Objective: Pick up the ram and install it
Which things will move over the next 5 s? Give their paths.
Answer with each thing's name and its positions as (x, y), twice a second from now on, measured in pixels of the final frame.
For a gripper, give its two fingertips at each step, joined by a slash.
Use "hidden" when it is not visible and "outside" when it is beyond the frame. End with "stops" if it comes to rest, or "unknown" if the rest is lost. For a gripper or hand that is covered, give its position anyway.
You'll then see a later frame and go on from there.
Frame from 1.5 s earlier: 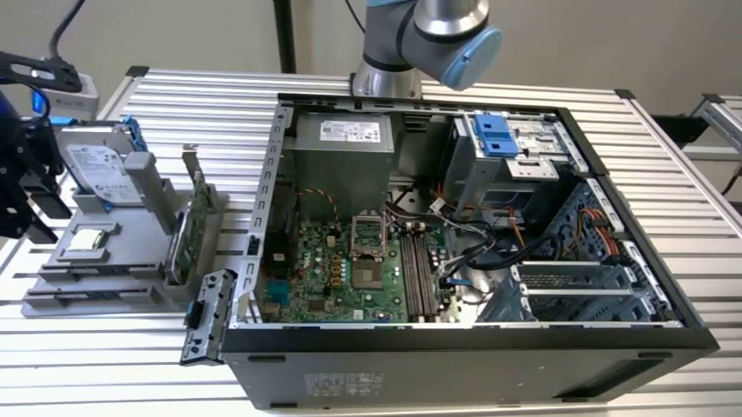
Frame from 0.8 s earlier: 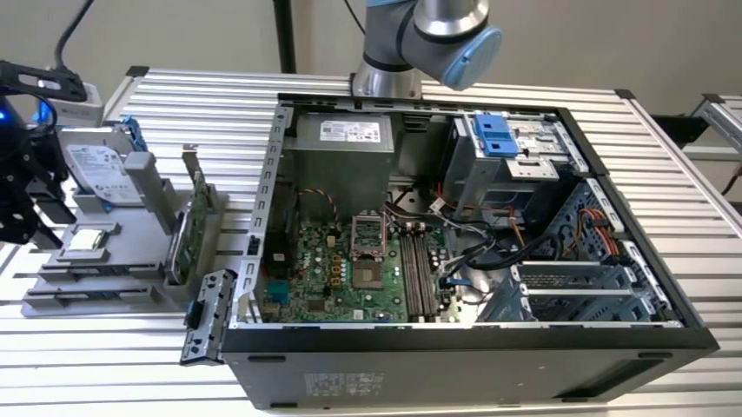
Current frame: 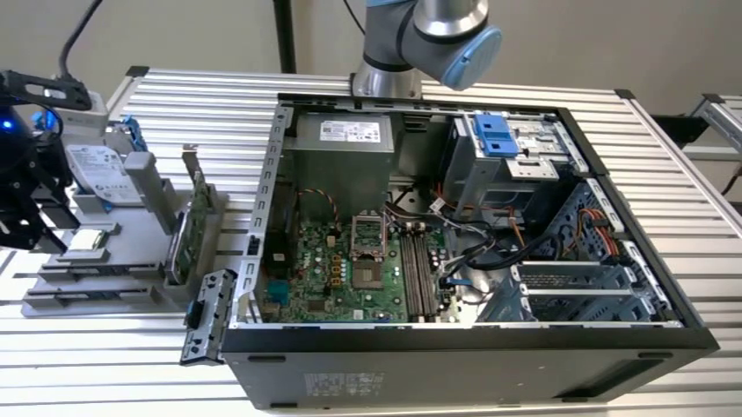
black robot gripper: (64, 251)/(78, 227) (67, 254)/(80, 230) (70, 257)/(83, 233) (73, 260)/(85, 237) (77, 263)/(88, 241) (79, 265)/(90, 243) (81, 268)/(92, 245) (84, 271)/(94, 248) (86, 275)/(96, 251) (87, 279)/(97, 256) (88, 283)/(98, 260)

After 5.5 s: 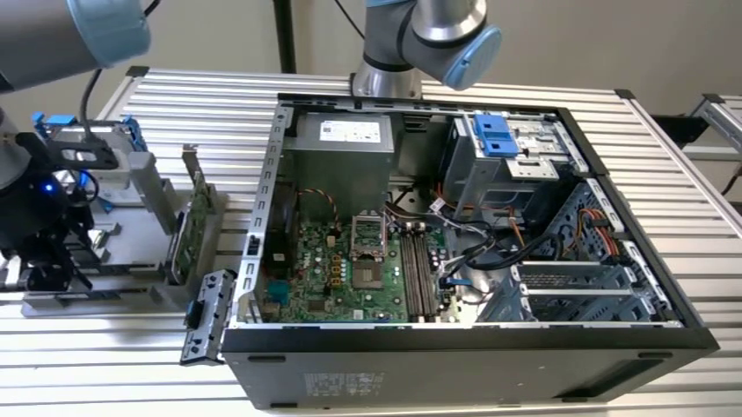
black robot gripper: (89, 287)/(100, 264) (91, 291)/(101, 267) (93, 294)/(103, 271) (95, 297)/(104, 274) (96, 300)/(105, 276) (96, 303)/(106, 279) (97, 305)/(107, 281) (99, 302)/(105, 286) (101, 299)/(104, 289) stops

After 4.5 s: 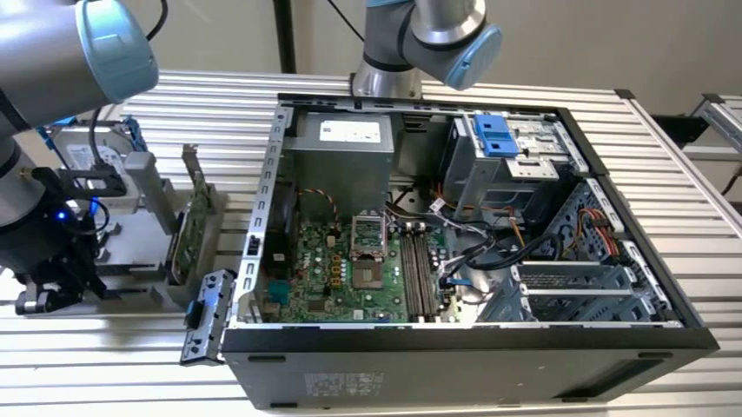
RAM stick: (88, 297) (88, 297) (88, 297) (88, 297) (88, 297) (88, 296) (87, 294) (85, 291) (82, 287) (80, 283) (79, 281)
black robot gripper: (102, 297)/(103, 292) (102, 297)/(103, 292) (102, 297)/(103, 292) (102, 297)/(103, 292) (102, 297)/(103, 292) (102, 296)/(103, 291) (101, 294)/(102, 290) (97, 291)/(99, 286) (94, 287)/(96, 282) stops

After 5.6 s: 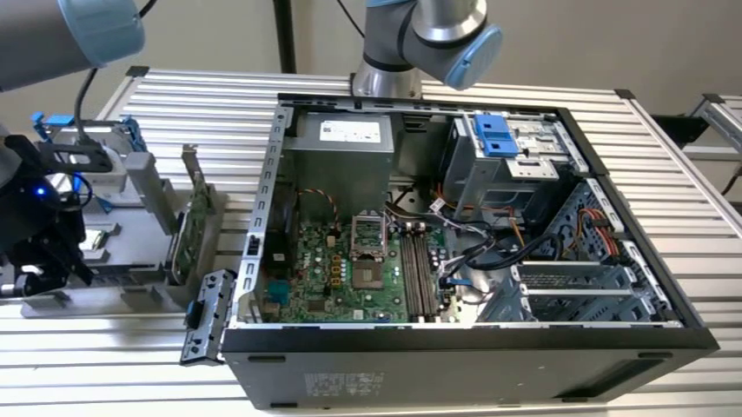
RAM stick: (78, 280) (76, 279) (75, 277) (73, 276) (70, 272) (66, 269) (64, 266) (61, 263) (59, 260) (56, 256) (53, 253)
black robot gripper: (88, 281)/(90, 277) (86, 280)/(89, 275) (84, 278)/(87, 273) (82, 276)/(85, 271) (79, 272)/(81, 268) (76, 269)/(79, 264) (74, 266)/(76, 261) (71, 263)/(73, 258) (67, 260)/(70, 255) (64, 256)/(66, 251) (60, 253)/(63, 248)

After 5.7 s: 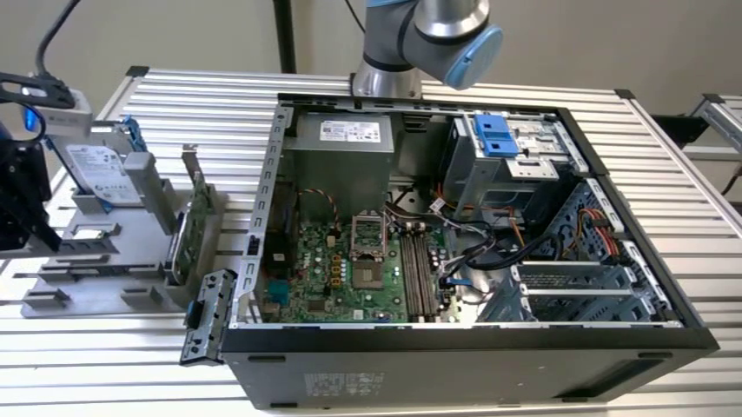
RAM stick: (49, 248) (46, 244) (43, 239) (39, 236) (35, 231) (30, 225) (26, 220) (21, 214) (15, 207) (9, 202) (4, 195)
black robot gripper: (56, 248)/(58, 243) (52, 244)/(54, 240) (48, 241)/(51, 236) (45, 237)/(47, 232) (40, 232)/(42, 227) (35, 226)/(37, 221) (30, 220)/(32, 215) (24, 214)/(26, 209) (17, 207)/(20, 203) (12, 202)/(14, 197) (5, 195)/(7, 190)

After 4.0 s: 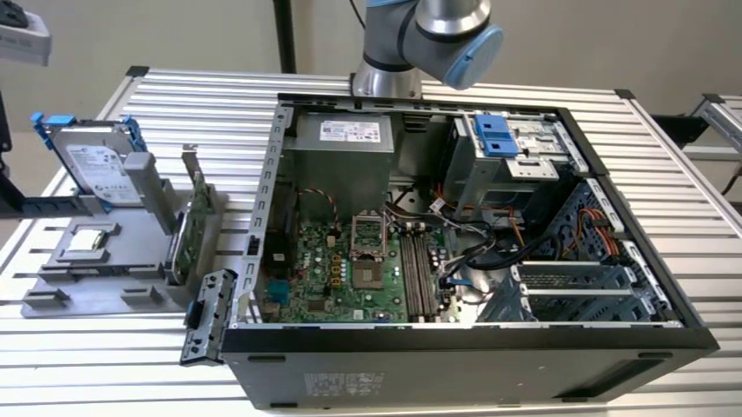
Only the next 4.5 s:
RAM stick: (15, 207) (9, 202) (4, 195) (1, 191) (0, 189) (2, 189) (7, 189) (18, 189) (27, 189) (31, 189)
black robot gripper: (17, 207)/(20, 203) (12, 202)/(14, 197) (5, 195)/(7, 190) (1, 190)/(3, 185) (0, 188)/(2, 183) (3, 188)/(6, 183) (10, 188)/(12, 183) (20, 188)/(22, 183) (29, 188)/(31, 183) (34, 188)/(36, 183)

